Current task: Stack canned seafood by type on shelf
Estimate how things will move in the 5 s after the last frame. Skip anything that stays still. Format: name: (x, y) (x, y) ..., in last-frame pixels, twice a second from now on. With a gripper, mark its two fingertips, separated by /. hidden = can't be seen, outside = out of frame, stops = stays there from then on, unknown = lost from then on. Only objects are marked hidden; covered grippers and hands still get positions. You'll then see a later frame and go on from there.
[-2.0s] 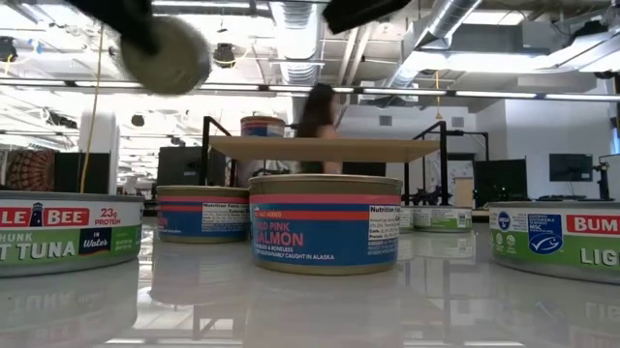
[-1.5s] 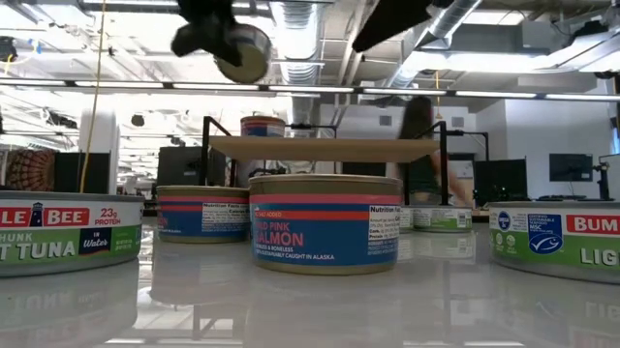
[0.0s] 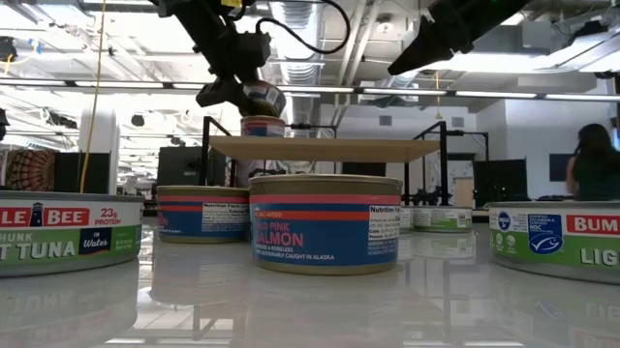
blue and pink salmon can: (204, 214) (204, 214) (204, 214) (204, 214) (204, 214) (204, 214) (204, 214) (204, 214) (207, 214) (200, 207) (190, 199)
robot's left gripper: (260, 99)/(252, 112) (257, 100)/(247, 115) (253, 99)/(243, 115) (256, 95)/(244, 113) (249, 90)/(236, 105) (258, 73)/(246, 84) (233, 103)/(216, 98) (187, 179)/(195, 168) (183, 197)/(192, 190) (187, 211)/(189, 210) (157, 228)/(157, 228)
robot's right gripper: (389, 73)/(398, 71) (385, 68)/(395, 67) (384, 65)/(395, 66) (384, 65)/(395, 66) (383, 64)/(395, 65) (382, 62)/(391, 64) (392, 67)/(396, 73) (388, 46)/(391, 55) (382, 34)/(386, 44) stops

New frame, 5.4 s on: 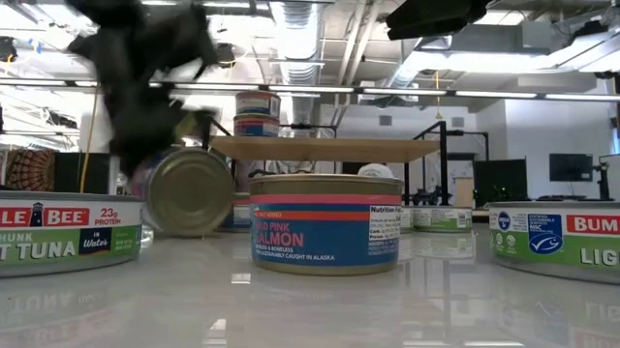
blue and pink salmon can: (182, 191) (189, 193) (195, 194) (195, 194) (186, 194) (224, 102) (251, 52) (259, 62) (262, 74) stops
robot's left gripper: (152, 227)/(152, 227) (164, 212)/(164, 212) (203, 141)/(205, 132) (198, 166)/(213, 157) (187, 190)/(196, 195) (222, 101)/(222, 100) (260, 23)/(256, 39) (262, 60)/(257, 74) (262, 69)/(256, 81) (263, 71)/(256, 85) (260, 72)/(251, 86)
robot's right gripper: (386, 26)/(388, 38) (386, 25)/(388, 38) (383, 25)/(386, 38) (385, 16)/(386, 31) (387, 5)/(386, 22) (390, 1)/(388, 18) outside/(388, 13) (393, 2)/(393, 17) (396, 6)/(396, 22) stops

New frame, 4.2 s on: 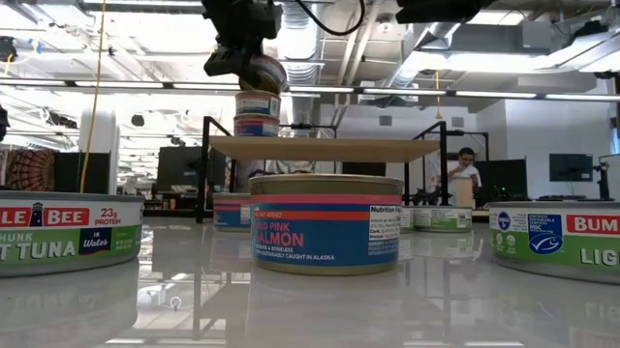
robot's left gripper: (263, 72)/(257, 84) (262, 72)/(254, 86) (258, 73)/(248, 87) (266, 72)/(259, 86) (267, 73)/(261, 86) (261, 74)/(255, 86) (262, 73)/(254, 87) (264, 70)/(255, 86) (272, 48)/(262, 60) (232, 128)/(238, 133) (216, 190)/(226, 193)
robot's right gripper: (396, 5)/(396, 22) (396, 4)/(396, 21) (396, 5)/(395, 22) (395, 3)/(395, 20) (394, 5)/(394, 22) (394, 5)/(394, 22) (390, 10)/(392, 27) (389, 14)/(392, 29) (403, 30)/(405, 44) (406, 20)/(408, 36) (404, 5)/(405, 24)

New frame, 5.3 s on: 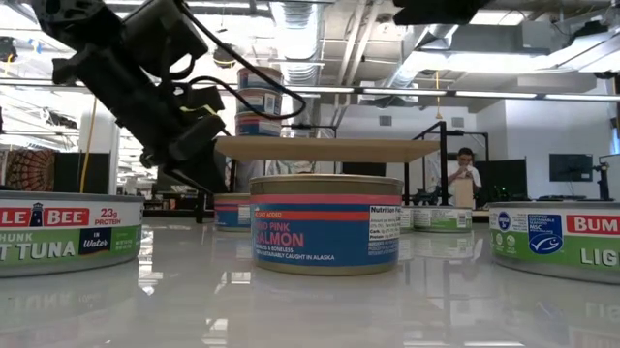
blue and pink salmon can: (245, 213) (231, 213) (228, 209) (216, 196) (217, 196) (218, 195) (217, 195) (204, 195) (195, 175) (233, 83) (255, 21)
robot's left gripper: (213, 200)/(220, 201) (207, 215)/(207, 215) (192, 226)/(192, 226) (182, 232)/(182, 232) (184, 203)/(184, 203) (211, 129)/(206, 132) (239, 152)/(203, 161) (220, 191)/(178, 188) (203, 185)/(180, 183) (257, 75)/(252, 69) (247, 27)/(255, 14)
robot's right gripper: (390, 8)/(392, 25) (384, 5)/(385, 25) (362, 44)/(363, 57) (317, 82)/(322, 92) (305, 121)/(314, 128) (301, 143)/(313, 147) (380, 112)/(377, 121) (402, 88)/(395, 102) (402, 88)/(394, 100) (407, 47)/(402, 63) (367, 22)/(370, 35)

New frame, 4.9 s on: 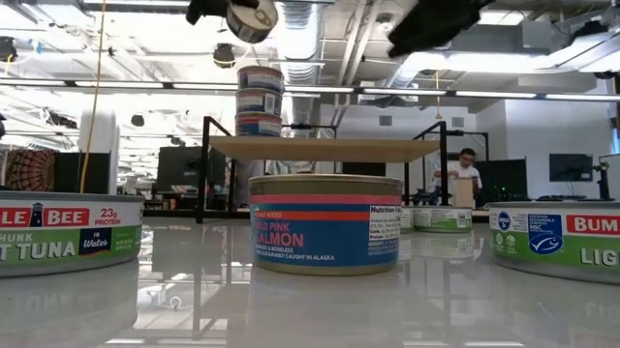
blue and pink salmon can: (252, 16) (267, 41) (257, 49) (263, 43) (261, 47) (261, 47) (260, 48) (266, 51) (264, 52) (259, 53) (257, 55)
robot's left gripper: (250, 20)/(257, 7) (264, 47)/(271, 31) (253, 55)/(260, 41) (259, 47)/(266, 32) (257, 52)/(265, 36) (257, 52)/(265, 36) (257, 55)/(265, 38) (264, 68)/(273, 52) (257, 77)/(270, 57) (259, 68)/(269, 50) (250, 71)/(260, 56)
robot's right gripper: (385, 40)/(386, 55) (328, 14)/(337, 14) (287, 41)/(295, 44) (287, 27)/(296, 40) (289, 34)/(294, 43) (287, 23)/(292, 38) (276, 41)/(282, 55) (277, 47)/(282, 61) (276, 47)/(281, 61) (275, 40)/(280, 54) (276, 35)/(281, 50)

